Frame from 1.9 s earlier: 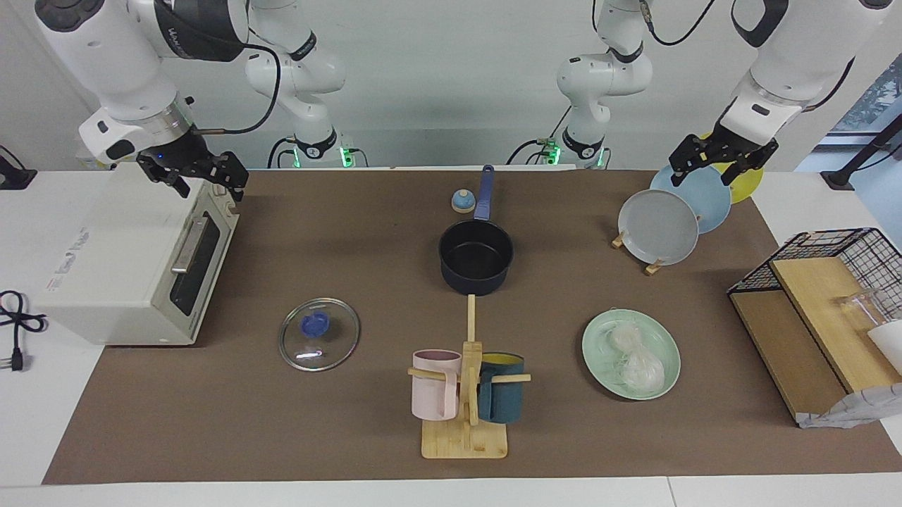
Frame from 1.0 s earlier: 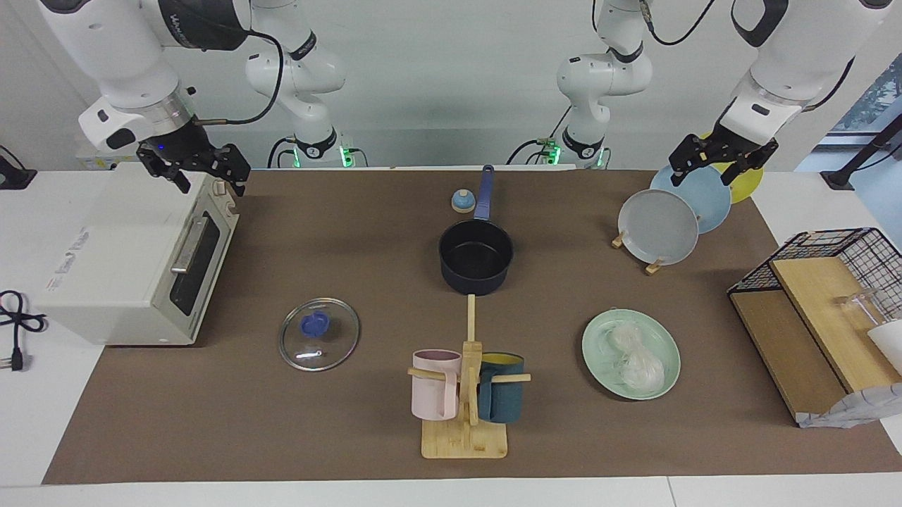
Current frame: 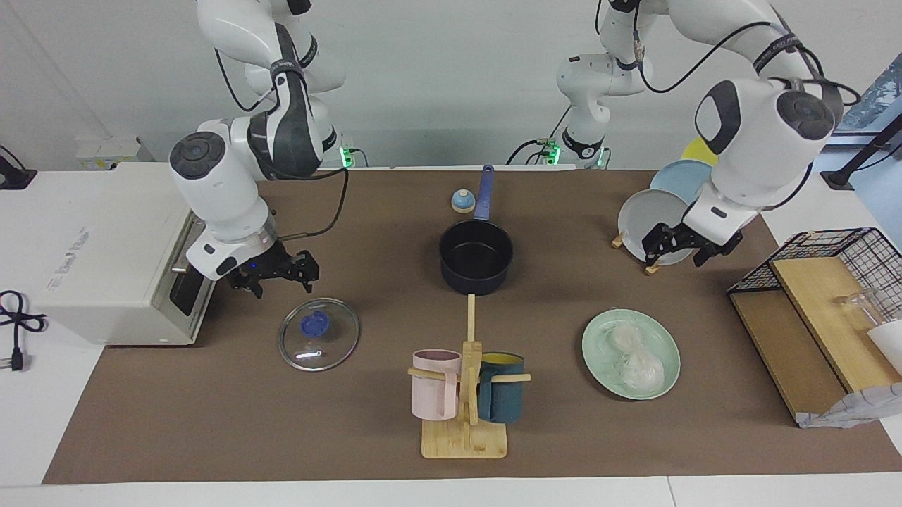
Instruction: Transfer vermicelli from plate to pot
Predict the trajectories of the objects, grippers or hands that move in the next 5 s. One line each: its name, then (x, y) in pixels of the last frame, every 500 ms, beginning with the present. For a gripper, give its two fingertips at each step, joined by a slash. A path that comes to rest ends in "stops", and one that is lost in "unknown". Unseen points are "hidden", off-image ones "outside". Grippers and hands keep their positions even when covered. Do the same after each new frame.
white vermicelli bundle: (636, 358) (636, 358) (636, 358) (637, 361) (618, 302) (523, 231) (487, 252) (481, 260) stops
glass lid with blue knob: (318, 334) (318, 334) (318, 334) (318, 334) (318, 334) (317, 334) (317, 331) (327, 304) (368, 287) (438, 258) (472, 259)
robot's left gripper: (653, 261)/(698, 261) (615, 338)/(655, 339) (618, 355)/(659, 357) (631, 358)/(643, 359) (615, 296)/(627, 297) (522, 221)/(533, 221) (479, 245)/(489, 245) (473, 260)/(486, 260) (509, 245)/(551, 243) (639, 204)/(685, 202) (645, 195)/(692, 192)
robot's right gripper: (262, 294)/(308, 289) (285, 317)/(328, 311) (295, 330)/(337, 322) (294, 333)/(335, 325) (296, 333)/(334, 325) (301, 333)/(329, 327) (301, 328)/(330, 322) (308, 301)/(339, 294) (351, 282)/(382, 277) (425, 250)/(455, 250) (460, 252)/(488, 255)

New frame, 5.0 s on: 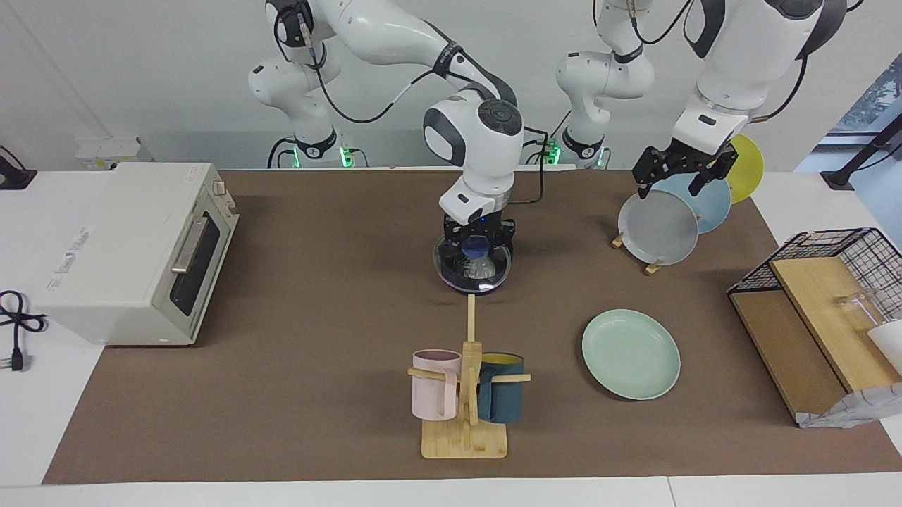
robot's left gripper: (645, 195)/(692, 192) (652, 183)/(698, 178) (656, 178)/(701, 174) (659, 182)/(703, 177) (658, 182)/(703, 177) (660, 183)/(705, 180) stops
robot's right gripper: (460, 252)/(488, 254) (467, 247)/(494, 250) (469, 244)/(496, 247) (469, 240)/(495, 243) (462, 237)/(488, 241) (465, 239)/(492, 242) (465, 240)/(492, 243) (457, 239)/(496, 243) (383, 249)/(426, 254) (257, 221)/(306, 225) (212, 199)/(262, 202)

